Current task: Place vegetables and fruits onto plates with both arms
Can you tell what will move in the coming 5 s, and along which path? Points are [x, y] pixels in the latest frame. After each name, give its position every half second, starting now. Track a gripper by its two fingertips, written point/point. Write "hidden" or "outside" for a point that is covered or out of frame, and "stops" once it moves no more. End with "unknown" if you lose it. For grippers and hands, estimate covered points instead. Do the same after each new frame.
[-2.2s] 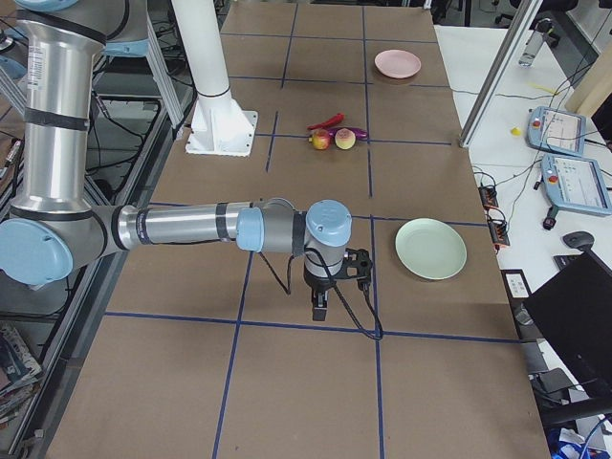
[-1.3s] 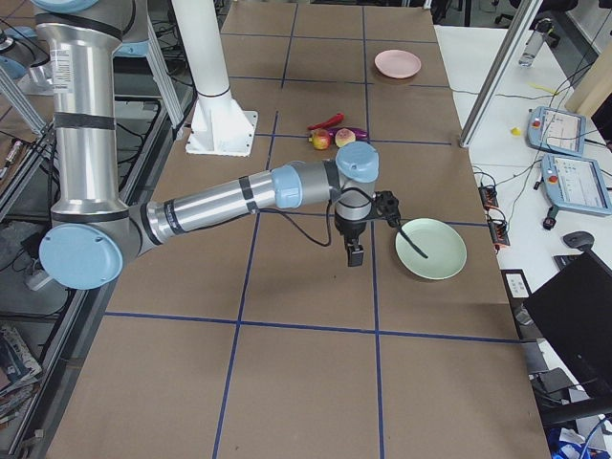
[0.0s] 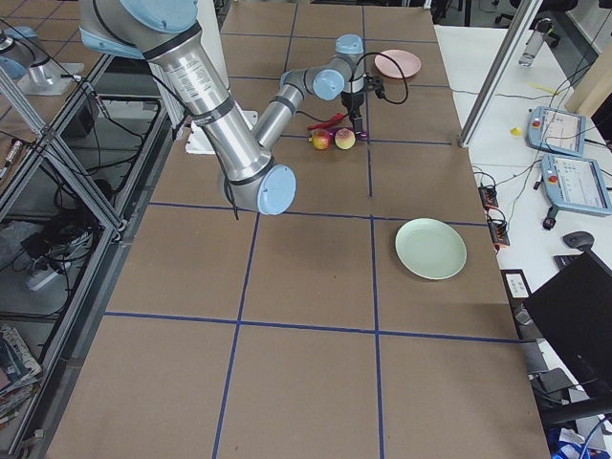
yellow-pink peach: [345, 139] [345, 139] [347, 138] [349, 137] [364, 151] [403, 194] [425, 224] [421, 233] [418, 243] [416, 250] [418, 250]
robot's left gripper: outside outside outside outside outside/[331, 0] outside/[331, 1] outside/[331, 1] outside/[331, 1] outside/[332, 1] outside outside
robot's right gripper: [352, 121]/[357, 137] [352, 123]/[356, 137] [344, 131]/[348, 145] [345, 134]/[348, 146] [370, 133]/[374, 145] [410, 171]/[420, 185] [422, 223]/[434, 240] [416, 239]/[428, 257] [420, 217]/[432, 238] [406, 170]/[414, 191] [364, 131]/[366, 149]

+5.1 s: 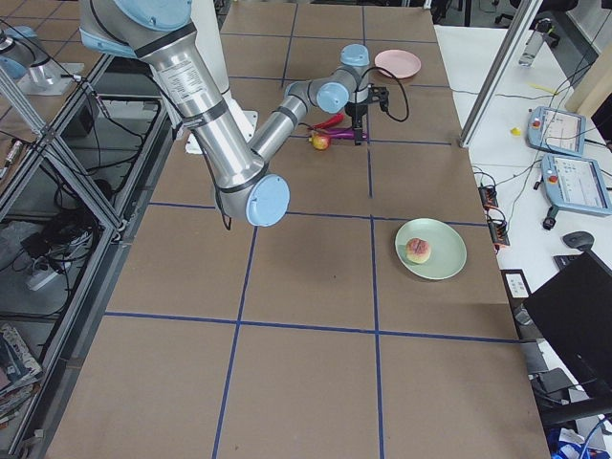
red-yellow pomegranate: [320, 140] [320, 140] [320, 140] [324, 138] [327, 137] [345, 152] [376, 182] [408, 212] [426, 229] stops
robot's left gripper: outside outside/[344, 1] outside/[344, 1] outside/[344, 1] outside/[343, 1] outside/[343, 1] outside/[343, 2] outside/[343, 2] outside/[346, 1] outside/[355, 1] [359, 17]/[353, 26]
robot's right gripper: [358, 128]/[360, 146] [332, 121]/[332, 137] [327, 124]/[328, 138] [322, 133]/[323, 146] [325, 134]/[326, 145] [362, 137]/[366, 148] [412, 178]/[420, 190] [426, 216]/[436, 229] [428, 216]/[440, 235] [430, 215]/[441, 238] [396, 238]/[404, 266]

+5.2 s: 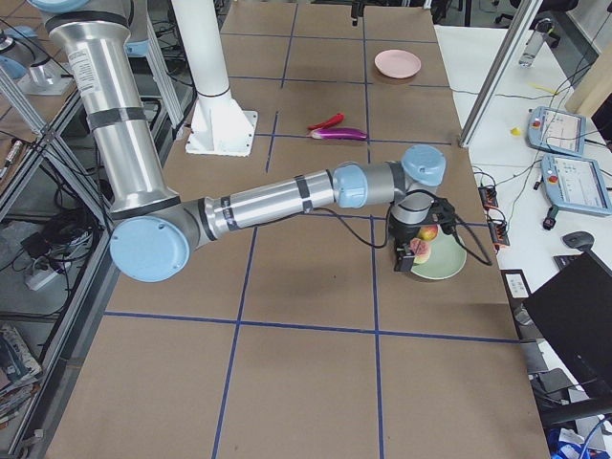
purple eggplant: [339, 134] [339, 134] [339, 134] [339, 134] [347, 128] [354, 122] [365, 111] [396, 68] [397, 65] stops
robot's left gripper: [358, 31]/[351, 39] [349, 62]/[344, 70] [345, 100]/[344, 112] [343, 121]/[342, 134] [337, 130]/[337, 139] [335, 133]/[334, 139] [358, 115]/[358, 119] [389, 72]/[390, 76] [395, 60]/[395, 63] [395, 58]/[394, 68] [388, 55]/[390, 66]
robot's right gripper: [369, 250]/[375, 281] [331, 269]/[332, 300] stops

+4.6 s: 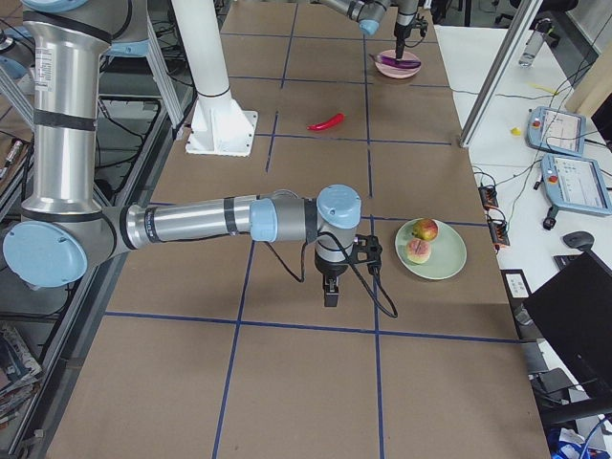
red chili pepper: [327, 122] [327, 122] [327, 122] [328, 122] [328, 122] [334, 115] [357, 87] [377, 66] [386, 62] [389, 65] [393, 68]
robot's left gripper: [395, 57]/[394, 68] [378, 60]/[380, 71] [333, 93]/[339, 105] [321, 109]/[329, 120] [327, 118]/[336, 128] [334, 122]/[336, 125] [356, 97]/[357, 100] [384, 66]/[384, 69] [393, 69]/[393, 73] [398, 59]/[398, 69] [393, 34]/[392, 45]

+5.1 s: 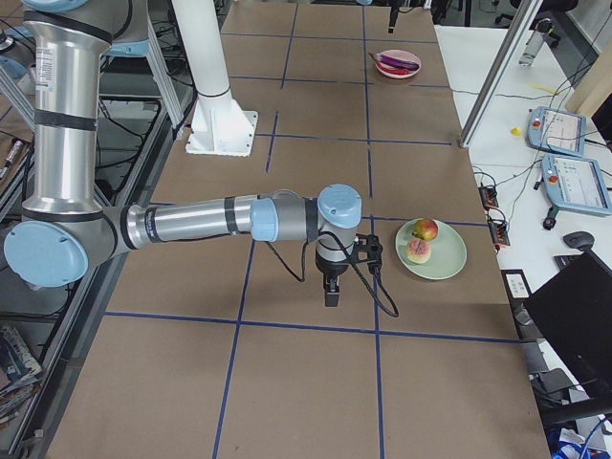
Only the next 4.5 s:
robot's left gripper: [392, 30]/[390, 41] [362, 0]/[358, 10] outside outside stops

